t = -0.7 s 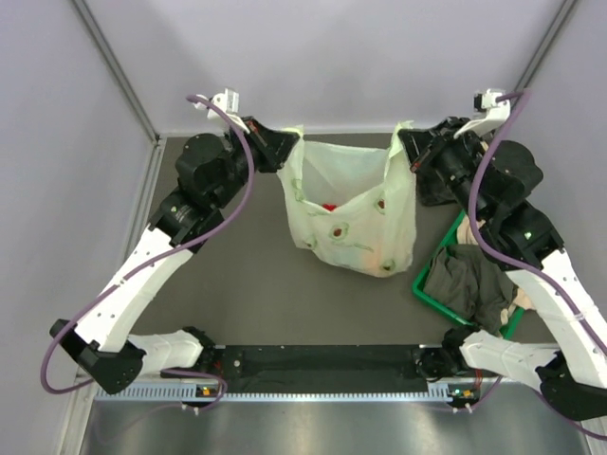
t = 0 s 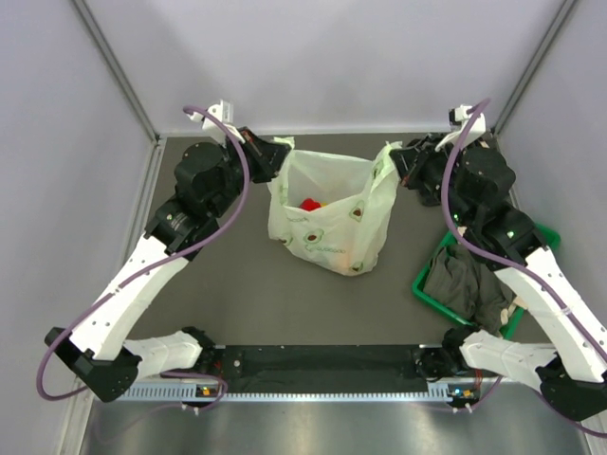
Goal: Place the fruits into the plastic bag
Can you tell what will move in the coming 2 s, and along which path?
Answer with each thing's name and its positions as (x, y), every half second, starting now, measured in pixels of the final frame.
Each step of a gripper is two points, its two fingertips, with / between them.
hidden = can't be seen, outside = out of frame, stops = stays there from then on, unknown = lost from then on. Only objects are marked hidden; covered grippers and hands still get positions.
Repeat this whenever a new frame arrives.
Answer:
robot's left gripper: (289, 146)/(289, 146) (268, 151)/(297, 144) (238, 150)/(272, 139) (184, 155)/(215, 135) (175, 173)/(206, 154)
robot's right gripper: (393, 150)/(393, 150) (386, 155)/(394, 155) (380, 157)/(411, 156) (444, 145)/(477, 156) (466, 180)/(498, 196)

